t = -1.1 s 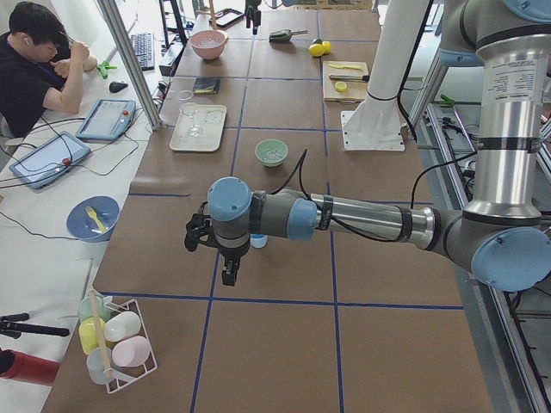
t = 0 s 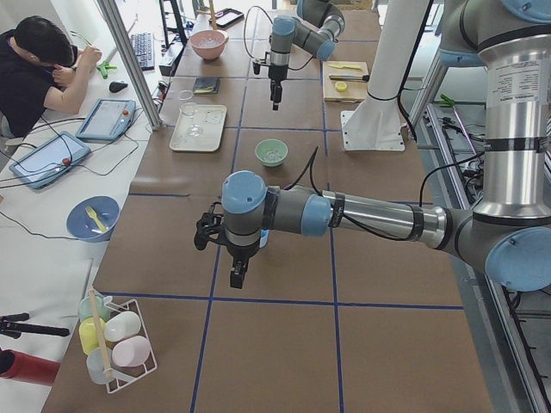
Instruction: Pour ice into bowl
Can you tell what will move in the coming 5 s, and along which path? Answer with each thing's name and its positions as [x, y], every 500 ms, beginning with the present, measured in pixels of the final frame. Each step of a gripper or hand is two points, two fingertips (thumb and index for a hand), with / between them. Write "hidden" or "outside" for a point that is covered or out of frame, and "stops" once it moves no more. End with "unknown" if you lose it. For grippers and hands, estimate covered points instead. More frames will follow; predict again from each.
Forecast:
green bowl: [271, 152] [271, 152] [269, 149] [262, 138] [254, 128] [246, 103] [237, 59] [256, 55] [272, 52] stops
robot's left gripper: [239, 283]/[246, 253] [239, 281]/[246, 251] [239, 281]/[247, 251] [240, 282]/[247, 252] [249, 293]/[255, 262] [257, 302]/[266, 271] [258, 302]/[267, 271] [257, 301]/[267, 271] [256, 300]/[266, 269] stops
robot's right gripper: [275, 110]/[273, 101] [271, 138]/[269, 127] [274, 146]/[272, 138] [274, 144]/[273, 143] [264, 134]/[264, 134] [240, 96]/[240, 96] [236, 56]/[236, 55] [257, 48]/[256, 48] [271, 49]/[270, 49] [270, 51]/[269, 51] [265, 41]/[263, 36]

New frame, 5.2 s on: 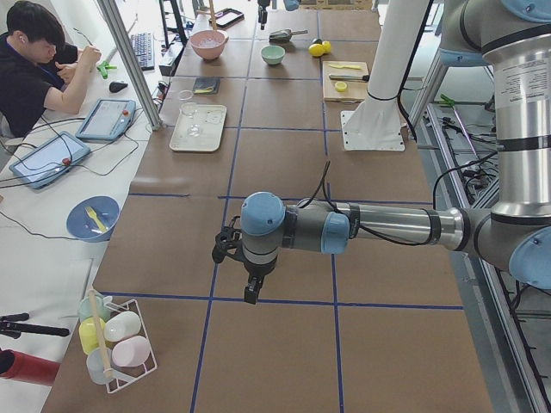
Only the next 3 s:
hand on the left: [60, 67]/[55, 63] [68, 68]/[68, 64] [76, 68]/[80, 66] [81, 66]/[89, 64] [68, 48]/[72, 44] [55, 30]/[54, 23] [46, 16]/[41, 8]
hand on the right: [84, 50]/[89, 46] [68, 46]/[72, 41] [52, 43]/[56, 36] [41, 41]/[46, 33] [66, 50]/[71, 46] [90, 60]/[97, 58] [108, 67]/[116, 67]
robot's left gripper: [254, 298]/[264, 268] [254, 298]/[264, 268] [256, 300]/[266, 270] [257, 302]/[267, 271] [259, 303]/[268, 272] stops
robot's right gripper: [263, 33]/[260, 27] [266, 11]/[266, 4] [275, 11]/[276, 4] [282, 13]/[282, 7] [281, 12]/[282, 6] stops

